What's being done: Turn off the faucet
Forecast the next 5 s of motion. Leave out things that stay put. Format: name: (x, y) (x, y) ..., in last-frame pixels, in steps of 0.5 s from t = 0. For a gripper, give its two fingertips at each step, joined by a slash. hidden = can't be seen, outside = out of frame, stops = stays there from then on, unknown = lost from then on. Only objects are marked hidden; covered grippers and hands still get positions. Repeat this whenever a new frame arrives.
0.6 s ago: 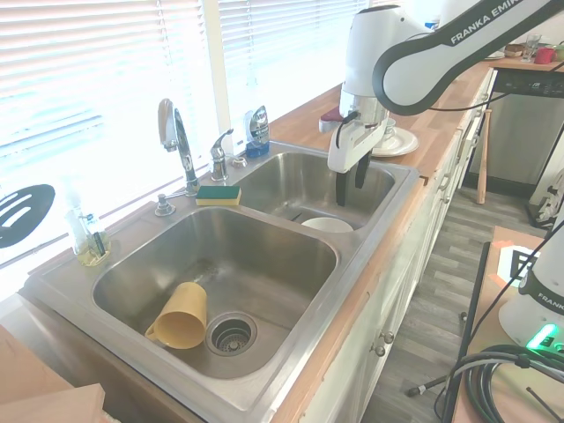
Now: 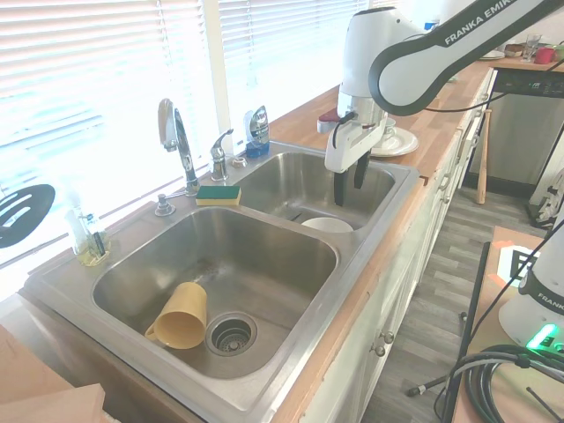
robot gripper: (338, 205)/(358, 188) (341, 201)/(354, 189) (344, 196)/(351, 190) (330, 186)/(333, 184) (291, 168)/(294, 166) (251, 149)/(254, 148) (211, 130)/(214, 129) (215, 135)/(218, 133) (219, 140)/(222, 138) (236, 150)/(238, 148) (270, 167)/(272, 165)

